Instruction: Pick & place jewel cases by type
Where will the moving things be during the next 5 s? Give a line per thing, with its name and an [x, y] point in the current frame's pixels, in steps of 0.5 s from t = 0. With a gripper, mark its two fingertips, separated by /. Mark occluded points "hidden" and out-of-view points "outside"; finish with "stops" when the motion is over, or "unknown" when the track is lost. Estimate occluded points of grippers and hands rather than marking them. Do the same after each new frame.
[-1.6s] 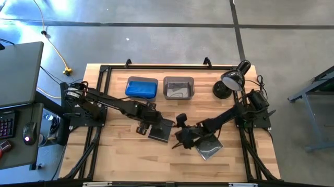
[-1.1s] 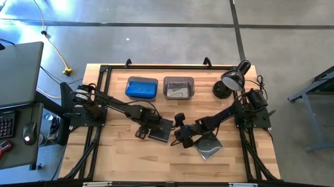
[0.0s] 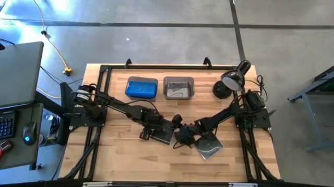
dark CD jewel case: [163, 131] [164, 133] [165, 135] [166, 136] [169, 138] [171, 139] [170, 137] [178, 129] [182, 106] [180, 92] [180, 90]
robot's left gripper: [155, 126]/[153, 132] [155, 126]/[153, 132] [159, 130]/[157, 136] [161, 133]/[158, 139] [168, 135]/[166, 141] [168, 135]/[166, 141] [168, 134]/[165, 140] [150, 125]/[148, 132] [139, 116]/[137, 123] stops
robot's right gripper: [175, 135]/[171, 130] [172, 135]/[169, 130] [175, 134]/[171, 129] [173, 133]/[170, 127] [176, 137]/[172, 132] [177, 140]/[174, 136] [176, 138]/[175, 137] [176, 135]/[175, 134] [178, 106]/[178, 105] [179, 91]/[179, 90] [179, 93]/[179, 89]

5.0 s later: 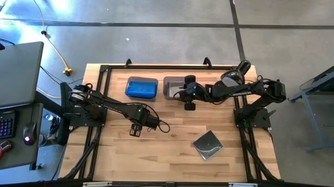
dark CD jewel case: [208, 145] [208, 145] [208, 145] [208, 145] [208, 145] [205, 139] [204, 134] [202, 132] [208, 131] [208, 130] [202, 130]
robot's left gripper: [141, 117]/[139, 123] [145, 118]/[144, 125] [162, 123]/[162, 130] [181, 134]/[181, 141] [185, 122]/[186, 128] [189, 127]/[190, 132] [193, 128]/[193, 134] [193, 125]/[193, 131] [190, 125]/[190, 131] [192, 123]/[192, 129] [192, 123]/[192, 129]
robot's right gripper: [179, 93]/[179, 89] [180, 112]/[179, 105] [199, 145]/[198, 138] [210, 157]/[208, 149] [212, 155]/[210, 148] [207, 147]/[205, 141] [203, 143]/[201, 137] [206, 142]/[206, 135] [224, 134]/[225, 127] [222, 136]/[224, 130] [212, 136]/[212, 129]

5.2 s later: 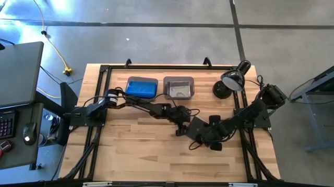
dark CD jewel case: [198, 130] [189, 137] [183, 137] [182, 137] [181, 137] [181, 137] [181, 137] [180, 135] [180, 131] [179, 123] [178, 108]
robot's left gripper: [190, 125]/[190, 131] [180, 132]/[179, 138] [169, 134]/[168, 140] [168, 133]/[167, 139] [169, 133]/[168, 139] [171, 132]/[170, 138] [172, 130]/[171, 137] [171, 128]/[171, 135] [170, 124]/[169, 131] [169, 118]/[168, 122] [169, 102]/[168, 105]
robot's right gripper: [210, 135]/[209, 128] [199, 135]/[199, 128] [193, 136]/[192, 128] [195, 138]/[194, 130] [192, 141]/[192, 133] [191, 140]/[191, 133] [190, 140]/[190, 132] [189, 138]/[189, 131] [188, 135]/[188, 127] [186, 128]/[187, 121] [186, 111]/[188, 104]

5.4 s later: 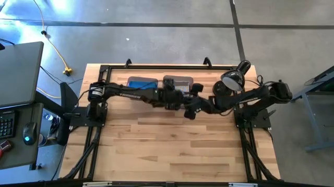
dark CD jewel case: [176, 100] [184, 120] [184, 121] [184, 121] [184, 121] [184, 121] [184, 121] [184, 121] [185, 121] [186, 121] [187, 123]
robot's left gripper: [174, 87]/[174, 91] [172, 88]/[172, 91] [174, 116]/[173, 120] [156, 114]/[156, 117] [149, 108]/[150, 112] [166, 117]/[167, 120] [171, 122]/[170, 126] [172, 117]/[171, 120] [176, 119]/[174, 122] [179, 121]/[176, 123] [180, 122]/[178, 124]
robot's right gripper: [182, 99]/[184, 92] [184, 93]/[186, 87] [185, 123]/[185, 115] [181, 130]/[181, 123] [188, 125]/[190, 118] [192, 123]/[197, 119] [194, 125]/[195, 118] [198, 120]/[198, 114] [196, 121]/[196, 115] [195, 123]/[195, 116] [195, 123]/[194, 116]

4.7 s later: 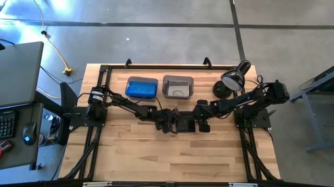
dark CD jewel case: [186, 122] [188, 123] [190, 125] [171, 125] [164, 125] [164, 125] [164, 125] [167, 125] stops
robot's left gripper: [179, 121]/[176, 123] [183, 123]/[181, 124] [183, 122]/[181, 124] [183, 120]/[180, 122] [180, 108]/[178, 110] [143, 106]/[143, 110] [150, 124]/[150, 128] [155, 122]/[155, 126] [157, 124]/[158, 128] stops
robot's right gripper: [195, 123]/[194, 116] [194, 123]/[193, 116] [194, 126]/[192, 119] [187, 127]/[186, 120] [185, 124]/[184, 117] [181, 128]/[180, 121] [181, 122]/[180, 115] [180, 121]/[178, 115] [179, 123]/[176, 116] stops

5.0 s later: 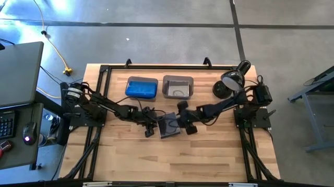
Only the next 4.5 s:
dark CD jewel case: [169, 126] [168, 126] [166, 128] [162, 133] [162, 135] [162, 135] [162, 139] [163, 143] [164, 141] [164, 126]
robot's left gripper: [156, 125]/[157, 129] [156, 126]/[157, 129] [156, 128]/[157, 131] [156, 131]/[156, 134] [158, 132]/[158, 136] [158, 133]/[158, 136] [158, 134]/[157, 137] [158, 137]/[158, 140] [158, 136]/[158, 140] [151, 124]/[151, 127]
robot's right gripper: [178, 123]/[176, 117] [177, 123]/[176, 116] [175, 125]/[174, 118] [171, 132]/[169, 125] [170, 134]/[167, 128] [170, 134]/[167, 128] [168, 137]/[166, 132] [166, 139]/[163, 135] [167, 142]/[166, 141] [167, 133]/[167, 133]

